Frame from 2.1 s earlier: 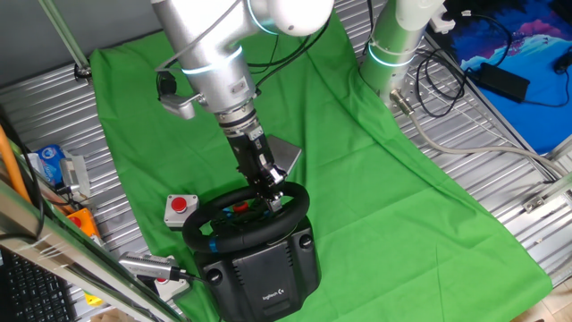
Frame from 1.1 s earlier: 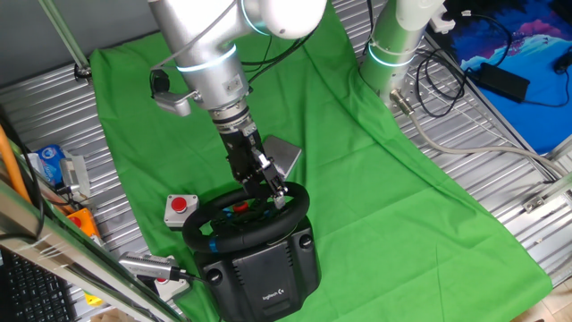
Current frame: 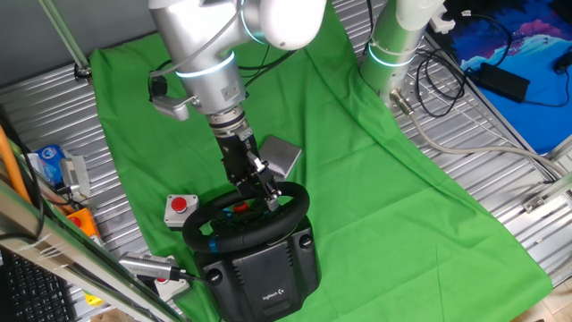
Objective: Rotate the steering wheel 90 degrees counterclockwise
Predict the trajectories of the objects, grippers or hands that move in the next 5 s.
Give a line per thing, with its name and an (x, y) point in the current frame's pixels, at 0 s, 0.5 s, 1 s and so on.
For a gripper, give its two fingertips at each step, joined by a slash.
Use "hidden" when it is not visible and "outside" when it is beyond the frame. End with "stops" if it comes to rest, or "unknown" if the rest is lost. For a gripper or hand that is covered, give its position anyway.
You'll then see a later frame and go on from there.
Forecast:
gripper: (273, 207)/(247, 196) (275, 213)/(246, 199) (278, 212)/(248, 198) (279, 215)/(249, 201) (286, 213)/(256, 199) (288, 213)/(256, 200) (287, 213)/(258, 204) (287, 212)/(254, 202) (285, 207)/(251, 198) (285, 207)/(250, 198) (281, 207)/(252, 201)

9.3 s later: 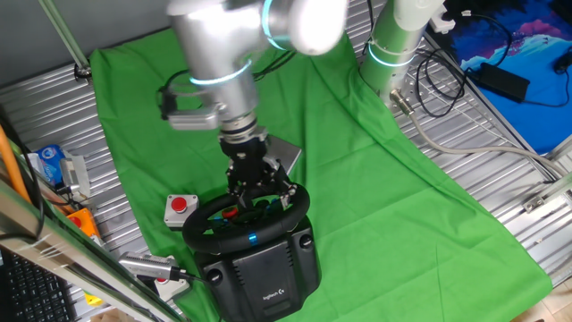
gripper: (287, 204)/(247, 203) (280, 205)/(249, 202) (279, 205)/(249, 201) (287, 204)/(257, 199) (289, 203)/(260, 199) (288, 195)/(257, 194) (287, 195)/(256, 193) (289, 194)/(256, 192) (289, 192)/(251, 187) (274, 197)/(245, 192) (268, 198)/(250, 194)

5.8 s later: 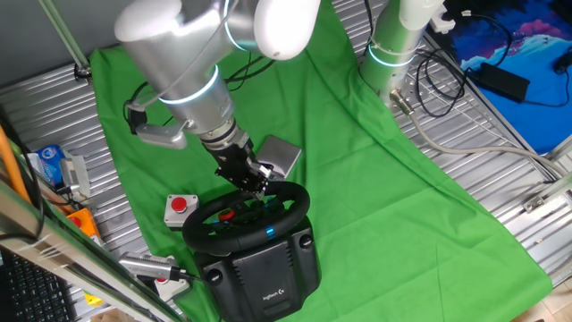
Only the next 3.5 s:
gripper: (260, 196)/(260, 196) (259, 196)/(259, 196) (260, 195)/(260, 195) (245, 181)/(245, 181) (227, 169)/(227, 169) (226, 170)/(226, 170) (227, 169)/(227, 169) (211, 152)/(211, 152)

